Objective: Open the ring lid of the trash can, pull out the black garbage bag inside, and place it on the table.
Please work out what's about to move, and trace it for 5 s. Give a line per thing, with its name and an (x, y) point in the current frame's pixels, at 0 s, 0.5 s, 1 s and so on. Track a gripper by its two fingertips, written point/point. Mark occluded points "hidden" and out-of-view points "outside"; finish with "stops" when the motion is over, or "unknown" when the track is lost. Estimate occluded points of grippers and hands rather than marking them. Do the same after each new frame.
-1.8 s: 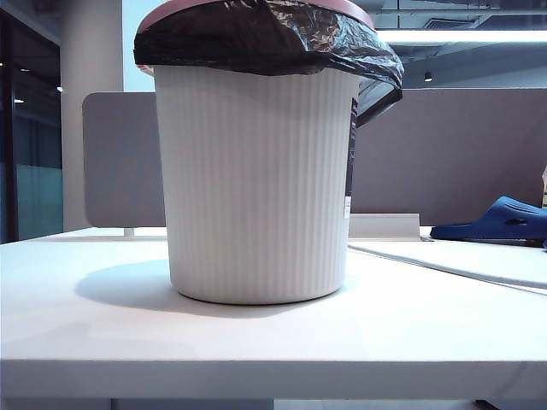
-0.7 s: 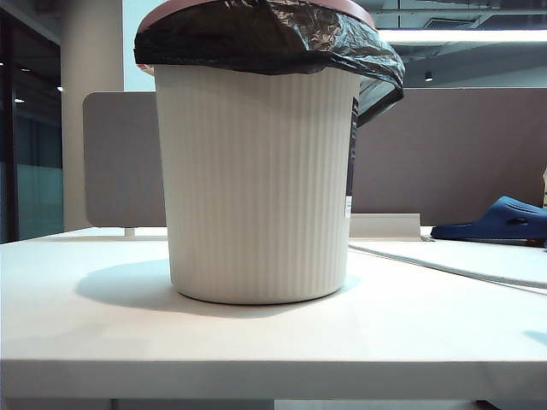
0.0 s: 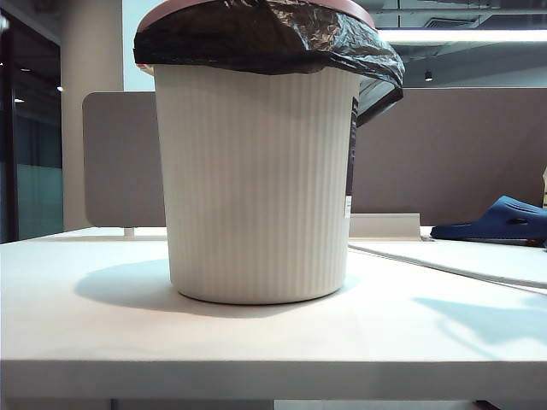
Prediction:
pink ring lid: (256, 26) (256, 26) (256, 26) (256, 26) (253, 24) (251, 16) (247, 6) (248, 16) (250, 26) stops
robot's right gripper: outside outside outside (360, 21)/(370, 58) (357, 12)/(366, 50) outside/(357, 24) outside outside outside/(365, 5) outside/(382, 25) outside/(382, 27)

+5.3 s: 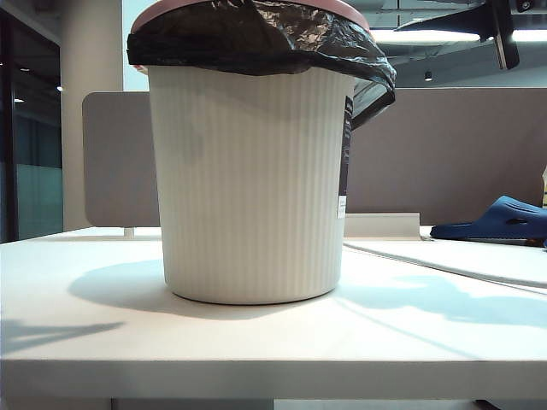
pink ring lid: (250, 26) (250, 26) (250, 26) (250, 26) (250, 26) (246, 26) (238, 22) (236, 14) (236, 9) (234, 5) (233, 3)
black garbage bag: (260, 51) (260, 51) (260, 51) (260, 51) (260, 51) (255, 51) (247, 51) stops
white ribbed trash can: (251, 152) (251, 152) (251, 152) (251, 152) (251, 152) (247, 152) (239, 152) stops
robot's right gripper: outside/(382, 27) outside/(375, 37) (358, 6)/(368, 46) outside/(367, 39) outside/(367, 36) outside/(352, 35) outside/(346, 31) outside/(342, 4) outside outside outside

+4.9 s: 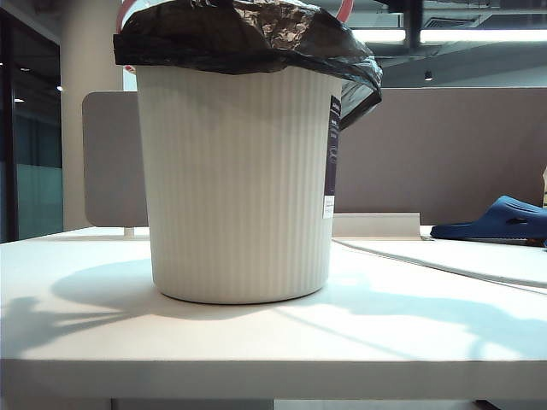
pink ring lid: (234, 4) (230, 2) (223, 1) (210, 0) (178, 0) (149, 2) (121, 4) (98, 8) (77, 13) (74, 14) (73, 15)
robot's right gripper: outside outside outside outside outside outside outside outside outside outside outside/(378, 1)

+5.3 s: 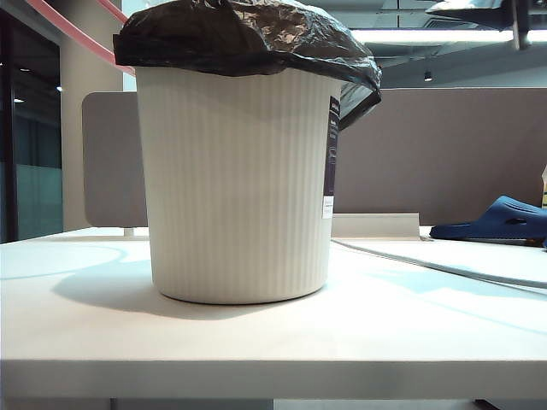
robot's left gripper: outside outside (94, 61)/outside (90, 78)/(108, 7) (128, 104)/(142, 37) (151, 83)/(160, 16) (155, 87)/(163, 39) (158, 80)/(161, 65) (161, 59)/(161, 56) (168, 55)/(168, 51) (170, 54)/(170, 50)
robot's right gripper: outside/(413, 7) outside/(408, 5) outside/(407, 4) outside/(407, 5) outside/(407, 7) outside/(408, 17) outside/(409, 19) outside/(410, 26) (404, 10)/(413, 39) (390, 61)/(411, 119) (378, 36)/(383, 102)

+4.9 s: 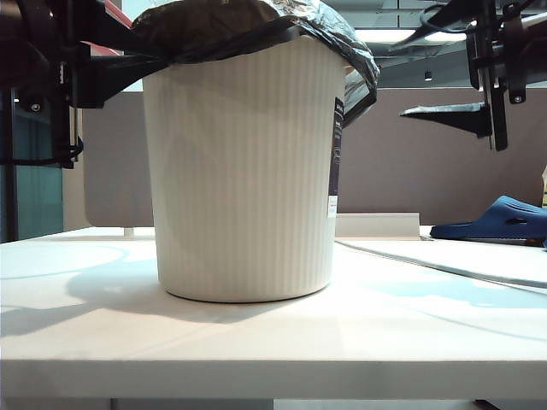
black garbage bag: (253, 45) (253, 45) (252, 45) (251, 45) (250, 44) (249, 37) (248, 30) (248, 23) (247, 19) (248, 14) (250, 9)
robot's left gripper: (170, 54)/(170, 51) (171, 54)/(171, 50) (171, 53)/(171, 50) (171, 54)/(171, 50) (171, 54)/(171, 50) (171, 50)/(171, 46) (165, 22)/(165, 18) outside outside outside outside
robot's right gripper: (380, 45)/(388, 109) (349, 34)/(355, 102) (352, 49)/(354, 70) (351, 53)/(352, 64) (351, 70)/(351, 70) (353, 48)/(353, 48) (355, 33)/(355, 33) (357, 20)/(357, 20) outside outside outside

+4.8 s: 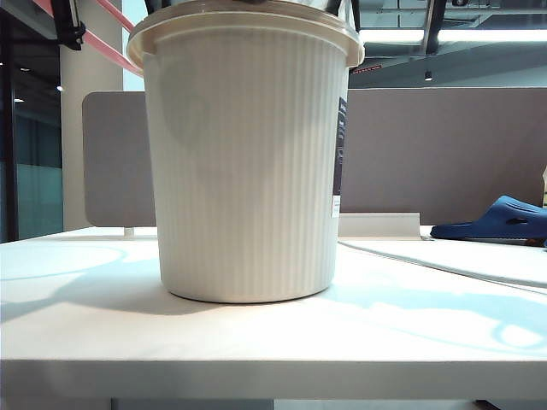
black garbage bag: (250, 10) (250, 8) (250, 5) (250, 5) (250, 5) (250, 5) (250, 5) (249, 5) (246, 5) (254, 4) (264, 0)

